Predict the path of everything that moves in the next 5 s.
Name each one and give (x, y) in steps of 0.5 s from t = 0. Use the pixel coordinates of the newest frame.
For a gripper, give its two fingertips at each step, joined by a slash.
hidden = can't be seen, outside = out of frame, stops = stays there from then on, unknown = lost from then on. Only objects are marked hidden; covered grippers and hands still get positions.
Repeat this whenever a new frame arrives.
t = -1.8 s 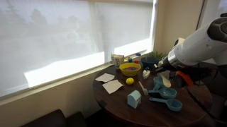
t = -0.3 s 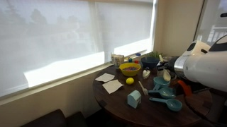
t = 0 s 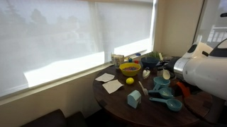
white plastic spoon: (164, 68) (164, 69) (162, 66) (161, 64) (160, 63) (162, 57) (165, 50) (169, 49) (171, 52) (170, 57) (168, 61)
gripper: (162, 61)/(160, 62) (162, 62)/(160, 62) (161, 59)/(159, 59) (162, 55)/(160, 55) (160, 56)/(158, 55) (162, 47)/(160, 46) (168, 45)/(166, 44) (170, 43)/(168, 43) (173, 45)/(171, 45) (171, 50)/(169, 50) (168, 53)/(166, 53)

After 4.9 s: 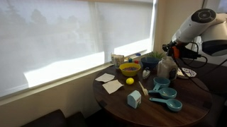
white plastic spoon: (168, 61) (167, 62) (168, 60) (168, 57) (168, 55) (168, 53) (167, 51) (166, 55) (164, 60) (163, 70) (164, 85)
gripper: (168, 53)/(167, 53) (168, 55)/(166, 55) (169, 54)/(167, 54) (169, 52)/(167, 52) (169, 50)/(167, 50) (169, 47)/(167, 47) (167, 47)/(165, 46) (164, 49)/(163, 49) (164, 51)/(162, 51) (160, 64)/(158, 64) (159, 77)/(157, 77)

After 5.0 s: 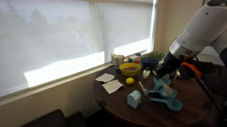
white plastic spoon: (164, 85) (165, 89) (164, 89) (164, 88) (164, 88) (165, 89) stops
gripper: (159, 77)/(157, 77) (159, 82)/(157, 83) (157, 80)/(156, 81) (157, 81)/(156, 82) (157, 81)/(156, 82) (159, 81)/(157, 83) (159, 81)/(157, 83) (160, 81)/(158, 83) (160, 81)/(158, 83) (160, 83)/(158, 84) (162, 82)/(160, 84)

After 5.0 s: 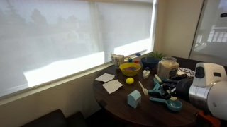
white plastic spoon: (167, 89) (167, 88) (166, 87) (168, 84) (171, 80) (172, 82) (177, 87) (183, 86) (189, 85) (190, 85) (185, 88)
gripper: (162, 82)/(160, 84) (163, 81)/(161, 83) (160, 80)/(158, 82) (161, 76)/(160, 77) (165, 73)/(163, 74) (165, 73)/(164, 74) (170, 80)/(168, 81) (179, 83)/(177, 83) (186, 81)/(184, 81) (188, 81)/(185, 81) (181, 86)/(179, 86)

